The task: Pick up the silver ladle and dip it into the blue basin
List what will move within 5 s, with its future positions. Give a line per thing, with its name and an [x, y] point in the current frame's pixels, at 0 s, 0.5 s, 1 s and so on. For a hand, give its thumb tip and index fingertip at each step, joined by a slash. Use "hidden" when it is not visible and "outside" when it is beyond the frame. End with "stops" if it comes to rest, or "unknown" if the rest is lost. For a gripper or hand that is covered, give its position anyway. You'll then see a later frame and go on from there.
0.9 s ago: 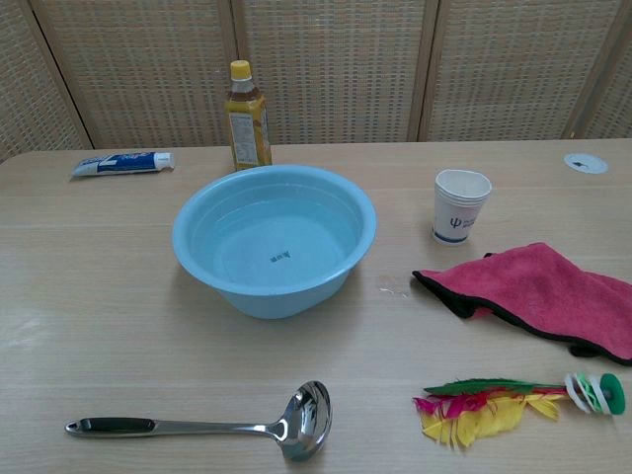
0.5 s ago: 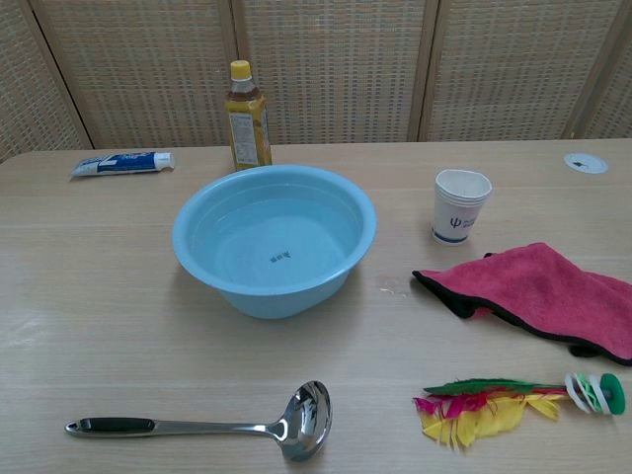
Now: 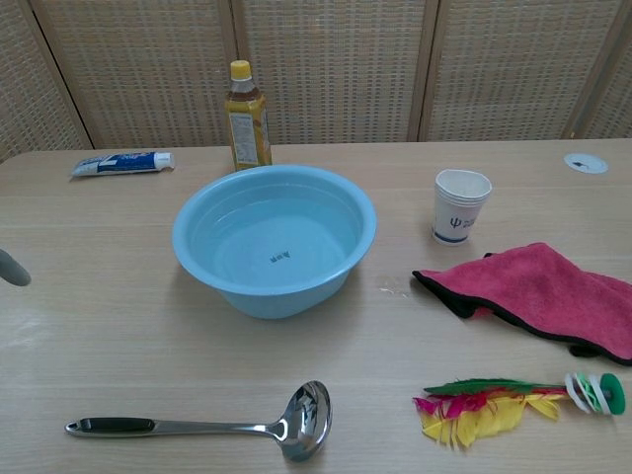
silver ladle: [211, 425] [211, 425] [211, 425] [211, 425] [211, 425] [211, 433] [205, 427] [182, 391] [169, 273] [180, 178] [218, 173]
five-fingered robot hand: [0, 341]/[28, 282] [66, 402]/[97, 365] [129, 420]/[147, 398] [151, 435]/[170, 413] [160, 435]/[177, 417] [160, 424]/[173, 412] [157, 408]/[168, 399] [127, 371]/[141, 361] [113, 256]/[127, 247] [123, 162]/[135, 156] [168, 155]/[179, 152]

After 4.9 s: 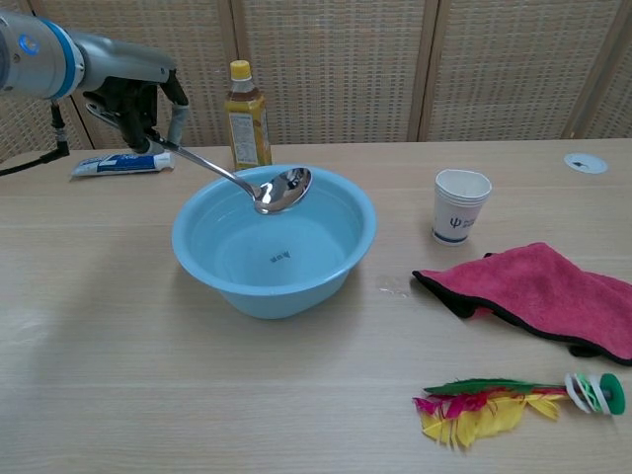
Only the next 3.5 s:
silver ladle: [212, 166] [240, 200] [249, 223] [260, 227] [269, 223] [262, 189] [241, 164] [224, 144]
five-fingered robot hand: [161, 148]/[173, 146] [194, 180]/[203, 176] [202, 197]/[214, 192] [214, 204]/[224, 199] [222, 199]/[232, 194] [217, 166]/[227, 160] [195, 140]/[206, 135] [177, 118]/[189, 116]

